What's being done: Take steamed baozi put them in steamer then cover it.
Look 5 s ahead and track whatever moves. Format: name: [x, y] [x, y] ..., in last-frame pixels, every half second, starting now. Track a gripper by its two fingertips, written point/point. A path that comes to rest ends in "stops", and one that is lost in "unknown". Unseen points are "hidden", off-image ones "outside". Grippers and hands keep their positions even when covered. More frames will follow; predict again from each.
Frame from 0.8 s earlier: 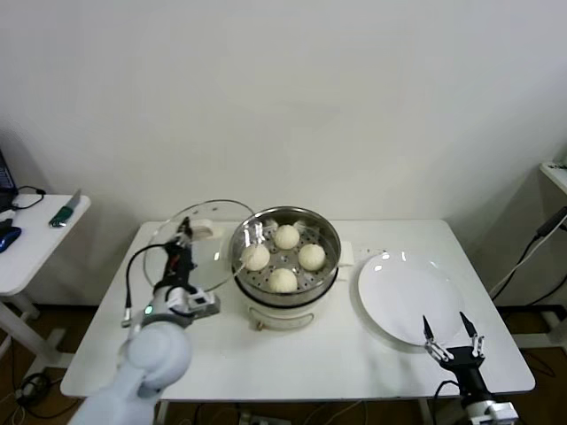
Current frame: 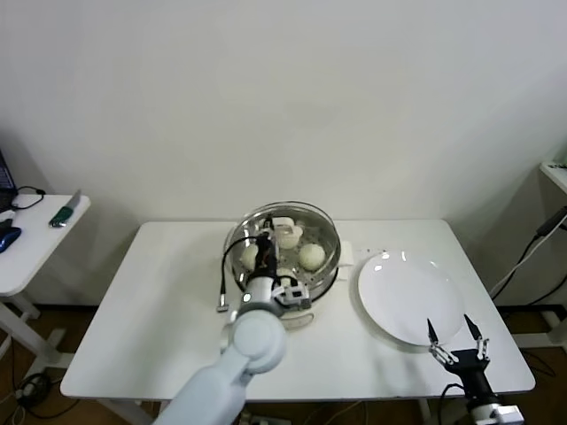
robot's left gripper: [269, 212]/[269, 215] [281, 213]/[282, 215] [279, 216]/[279, 219] [279, 217]/[279, 220] [278, 219]/[279, 221] [281, 219]/[282, 224] [282, 211]/[287, 231] [260, 209]/[272, 236] [191, 231]/[222, 252] [154, 270]/[193, 278] [145, 303]/[183, 304]
robot's right gripper: [461, 317]/[424, 321] [461, 318]/[424, 322] [463, 319]/[425, 323] [464, 318]/[427, 322] [463, 319]/[425, 323] [460, 319]/[423, 323] [457, 320]/[420, 325] [449, 322]/[413, 326] [452, 312]/[415, 314] [448, 310]/[412, 311] [450, 315]/[414, 315]

